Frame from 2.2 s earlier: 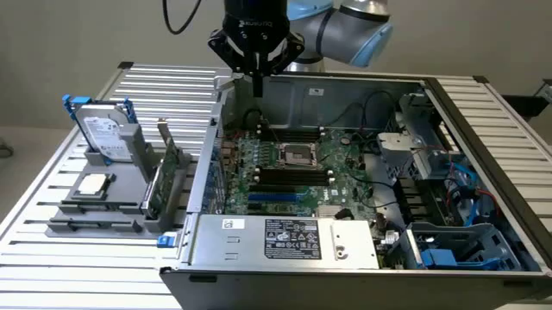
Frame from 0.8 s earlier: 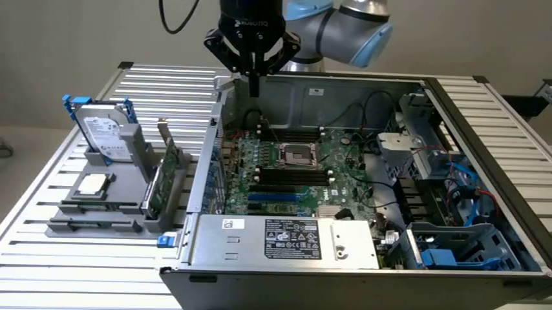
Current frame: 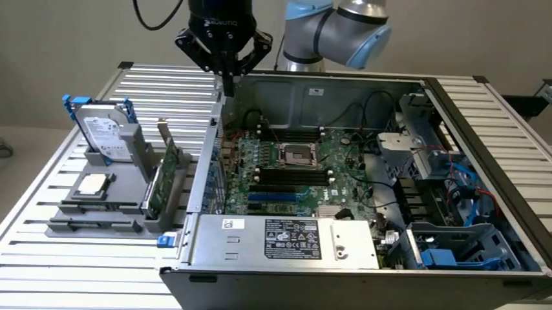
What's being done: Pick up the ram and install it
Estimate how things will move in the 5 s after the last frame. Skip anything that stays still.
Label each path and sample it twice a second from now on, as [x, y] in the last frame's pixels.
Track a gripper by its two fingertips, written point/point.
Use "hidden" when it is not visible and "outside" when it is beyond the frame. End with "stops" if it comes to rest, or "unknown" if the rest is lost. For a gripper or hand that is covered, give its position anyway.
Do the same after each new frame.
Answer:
gripper: [230, 92]/[230, 92] [215, 92]/[215, 92] [200, 92]/[200, 92] [185, 93]/[185, 93] [170, 94]/[170, 94] [156, 95]/[156, 95] [142, 98]/[141, 98] [133, 100]/[133, 100] [127, 103]/[126, 103] [119, 106]/[119, 106] [112, 110]/[111, 110]

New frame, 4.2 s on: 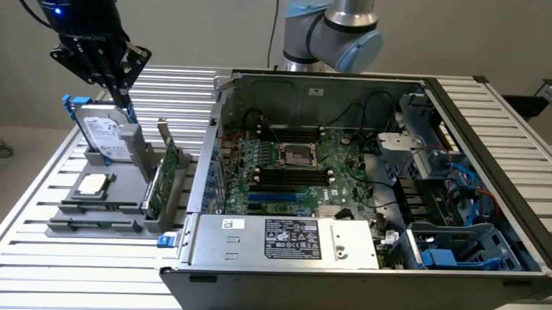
gripper: [124, 104]/[123, 104] [116, 107]/[116, 107] [109, 112]/[108, 112] [103, 115]/[103, 115] [101, 116]/[100, 116] [99, 117]/[99, 117] [97, 118]/[97, 118] [94, 120]/[94, 120] [91, 122]/[90, 122] [85, 126]/[84, 126] [78, 129]/[78, 129]

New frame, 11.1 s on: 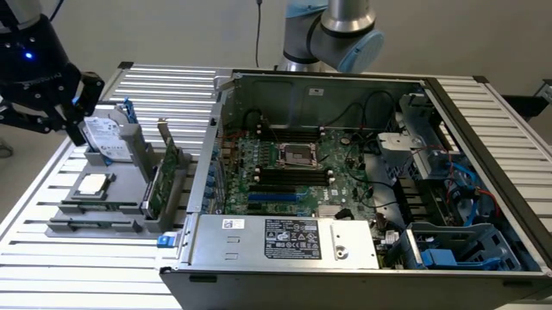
gripper: [78, 142]/[78, 142] [79, 143]/[78, 143] [79, 145]/[79, 145] [80, 146]/[79, 147] [80, 148]/[80, 148] [81, 149]/[80, 150] [81, 151]/[81, 151] [82, 153]/[82, 153] [83, 154]/[83, 155] [83, 155]/[82, 155] [83, 154]/[78, 162]

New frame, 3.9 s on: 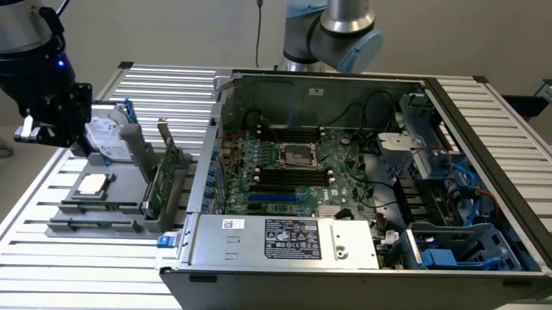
gripper: [83, 154]/[82, 154] [83, 155]/[82, 155] [83, 154]/[79, 160] [81, 159]/[75, 169] [79, 169]/[73, 179] [78, 179]/[72, 189] [78, 187]/[72, 198] [79, 192]/[73, 203] [81, 196]/[76, 207] [81, 205]/[75, 216] [85, 209]/[80, 221]

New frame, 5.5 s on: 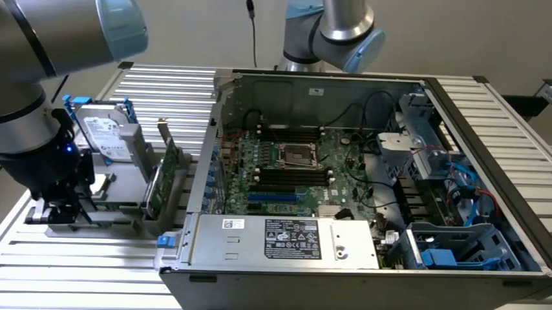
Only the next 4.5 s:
gripper: [89, 212]/[84, 224] [91, 215]/[86, 227] [93, 217]/[88, 229] [94, 217]/[89, 228] [94, 217]/[89, 228] [93, 217]/[88, 229] [94, 219]/[88, 230] [95, 219]/[90, 230] [96, 220]/[91, 231] [94, 224]/[93, 227]

